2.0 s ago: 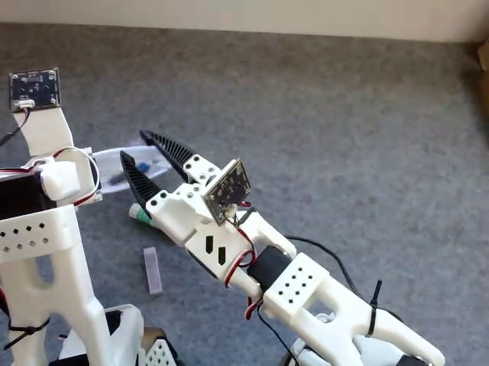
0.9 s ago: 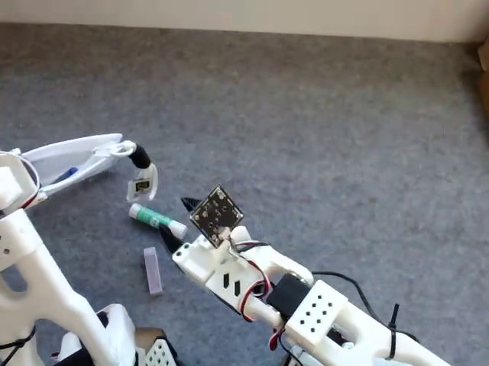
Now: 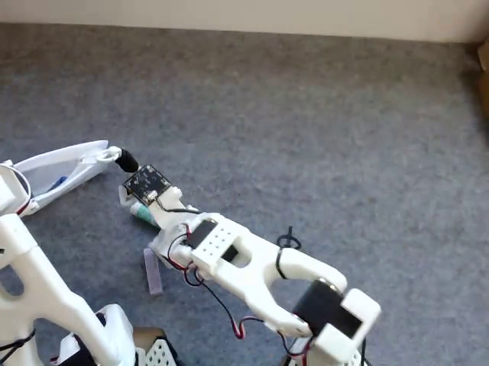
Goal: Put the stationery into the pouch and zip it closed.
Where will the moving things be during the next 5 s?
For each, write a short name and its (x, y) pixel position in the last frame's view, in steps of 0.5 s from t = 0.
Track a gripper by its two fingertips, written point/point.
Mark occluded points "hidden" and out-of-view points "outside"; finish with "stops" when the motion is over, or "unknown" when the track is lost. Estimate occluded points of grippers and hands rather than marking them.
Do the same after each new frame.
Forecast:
translucent white zipper pouch: (61, 172) (61, 172) (61, 172) (61, 172) (61, 172) (72, 167) (86, 165) (101, 162) (128, 161) (136, 162) (138, 162)
green and white glue stick: (158, 220) (156, 220) (183, 229) (210, 243) hidden hidden hidden hidden (205, 225) (200, 200) (192, 170)
pen with blue cap: (53, 185) (53, 185) (53, 185) (53, 185) (53, 185) (63, 182) (75, 179) (88, 177) (113, 175) (124, 174) (126, 174)
left gripper: (19, 189)/(27, 191) (19, 189)/(27, 191) (19, 189)/(27, 191) (19, 189)/(27, 191) (19, 189)/(27, 191) (30, 182)/(37, 185) (43, 178)/(51, 180) (57, 173)/(65, 176) (80, 168)/(88, 169) (89, 167)/(97, 169) (91, 167)/(99, 169)
right gripper: (160, 238)/(176, 215) (160, 234)/(173, 222) (183, 240)/(196, 229) (209, 252)/(220, 239) (198, 249)/(210, 236) (187, 241)/(199, 228) (186, 238)/(199, 225) (184, 235)/(198, 221) (185, 226)/(205, 213) (179, 194)/(203, 181) (172, 162)/(200, 149)

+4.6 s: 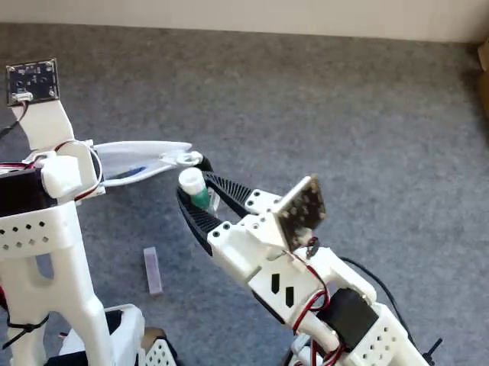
green and white glue stick: (199, 194) (191, 164) (181, 138) (163, 138) (139, 165) (128, 154) (121, 142) (122, 137) (122, 136) (121, 141) (112, 175)
right gripper: (178, 188)/(203, 175) (170, 155)/(199, 142) (160, 128)/(192, 115) (142, 128)/(172, 116) (116, 155)/(143, 141) (102, 144)/(127, 127) (92, 131)/(115, 113) (93, 126)/(116, 107) (97, 125)/(122, 109) (107, 115)/(135, 99) (110, 114)/(135, 91)

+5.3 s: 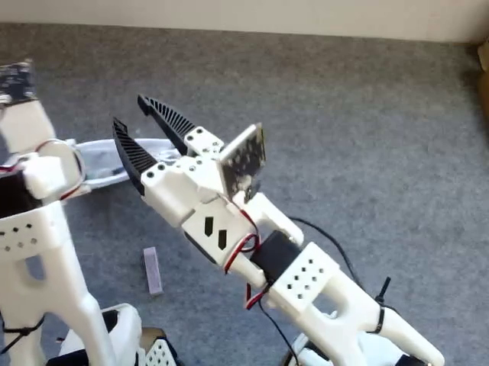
translucent white zipper pouch: (124, 162) (65, 167) (57, 171) (58, 175) (60, 179) (61, 184) (61, 184) (66, 183) (91, 182) (116, 180) (135, 188)
green and white glue stick: (98, 175) (40, 185) (29, 191) hidden hidden hidden hidden hidden hidden (103, 191) (112, 190)
lilac rectangular eraser: (153, 271) (153, 271) (153, 271) (157, 271) (161, 272) (165, 273) hidden hidden hidden (194, 241) (190, 228)
pen with blue cap: (116, 172) (63, 177) (52, 181) hidden hidden hidden hidden hidden hidden (128, 182) (140, 187)
left gripper: (73, 167)/(81, 169) (21, 180)/(28, 182) (11, 185)/(18, 187) (13, 189)/(20, 191) (15, 193)/(22, 195) (17, 197)/(24, 199) (17, 197)/(24, 199) (22, 196)/(30, 198) (48, 193)/(56, 195) (74, 190)/(82, 192) (91, 189)/(99, 190)
right gripper: (115, 117)/(139, 95) (144, 133)/(170, 115) (163, 221)/(188, 197) (161, 237)/(186, 217) (160, 253)/(184, 237) (158, 269)/(182, 257) (167, 267)/(185, 257) (175, 263)/(188, 254) (178, 253)/(193, 244) (182, 244)/(198, 233) (175, 225)/(193, 215)

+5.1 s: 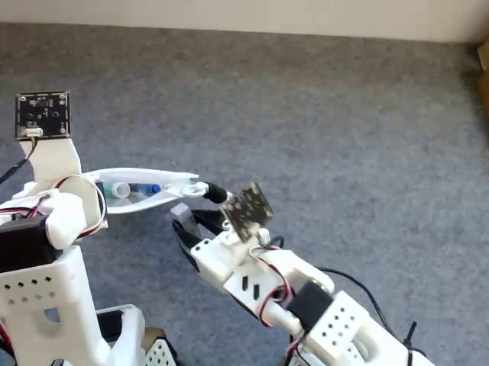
lilac rectangular eraser: (189, 224) (193, 213) (189, 191) (140, 146) (126, 158) (127, 162) (130, 176) (138, 177) (140, 186) stops
right gripper: (173, 221)/(191, 210) (170, 206)/(193, 195) (169, 189)/(197, 177) (125, 143)/(151, 135) (111, 156)/(136, 145) (111, 162)/(138, 150) (114, 174)/(138, 162) (117, 180)/(138, 156) (120, 186)/(135, 169) (124, 188)/(138, 169) (124, 187)/(137, 170)

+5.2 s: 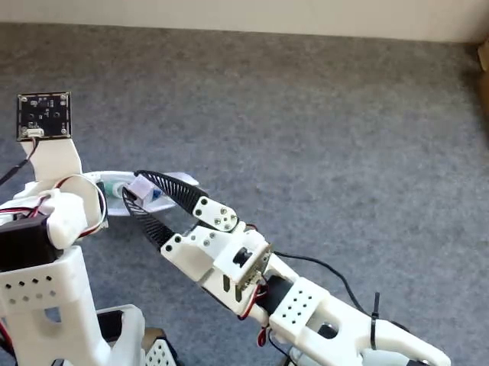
translucent white zipper pouch: (141, 193) (140, 194) (140, 193) (140, 193) (152, 197) (164, 199) (170, 198) (174, 197) (179, 196) (183, 195) (191, 190)
green and white glue stick: (114, 189) (112, 189) (112, 188) (112, 188) (132, 186) (145, 177) (146, 167) (149, 164) (152, 162) (155, 161) (169, 150)
lilac rectangular eraser: (141, 190) (131, 188) (138, 192) (137, 192) (150, 195) (161, 196) (165, 195) (169, 194) (173, 193) (176, 192) (187, 186)
pen with blue cap: (147, 193) (144, 193) (147, 192) (147, 192) (162, 194) (174, 190) (177, 182) (180, 179) (183, 176) (186, 174) (198, 171)
cream pen: hidden hidden hidden hidden (186, 196) (188, 192) (193, 184) (196, 181) (199, 178) (202, 175) (214, 175)
left gripper: (95, 189)/(102, 190) (94, 189)/(102, 190) (94, 189)/(102, 190) (95, 189)/(102, 190) (98, 194)/(106, 195) (107, 202)/(115, 203) (120, 208)/(126, 210) (127, 211)/(133, 213) (133, 214)/(139, 215) (138, 216)/(144, 217) (144, 210)/(150, 212)
right gripper: (124, 188)/(135, 172) (112, 185)/(124, 171) (124, 190)/(144, 162) (162, 186)/(182, 159) (233, 181)/(256, 165) (273, 197)/(297, 189) (283, 225)/(306, 222) (290, 232)/(308, 229) (295, 233)/(307, 229) (301, 234)/(307, 229) (301, 232)/(307, 227)

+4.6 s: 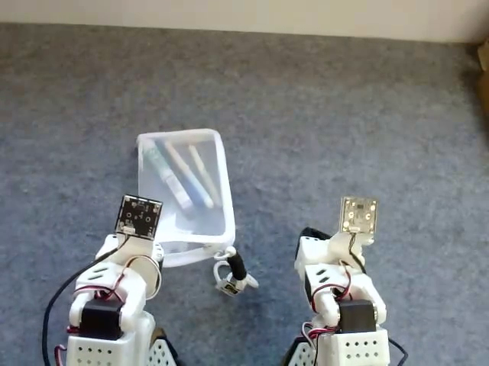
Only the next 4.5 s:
translucent white zipper pouch: (185, 196) (193, 188) (199, 182) (199, 182) (199, 182) (199, 182) (199, 182) (199, 182) (196, 179) (212, 172)
green and white glue stick: (157, 160) (171, 147) (183, 137) (183, 137) (183, 137) (183, 137) (183, 137) (183, 137) (181, 141) (189, 138)
lilac rectangular eraser: (180, 192) (188, 185) (196, 179) (196, 178) (196, 178) (196, 178) (196, 178) (196, 178) (193, 175) (208, 165)
pen with blue cap: (189, 175) (200, 170) (209, 165) (209, 165) (209, 165) (209, 165) (209, 165) (209, 165) (207, 164) (218, 158)
cream pen: (206, 176) (216, 174) (224, 173) (224, 172) (224, 172) (224, 172) (224, 172) (224, 172) (223, 169) (232, 165)
left gripper: (141, 215)/(147, 217) (145, 209)/(151, 211) (149, 204)/(155, 206) (148, 203)/(154, 205) (147, 203)/(154, 205) (147, 203)/(154, 205) (147, 203)/(154, 205) (147, 203)/(154, 205) (134, 194)/(165, 205) (154, 162)/(193, 184)
right gripper: (301, 234)/(307, 229) (301, 232)/(308, 227) (292, 234)/(299, 228) (245, 250)/(257, 240) (224, 259)/(238, 246) (225, 259)/(238, 248) (226, 257)/(234, 250) (221, 259)/(228, 253) (221, 256)/(228, 250) (225, 257)/(231, 251)

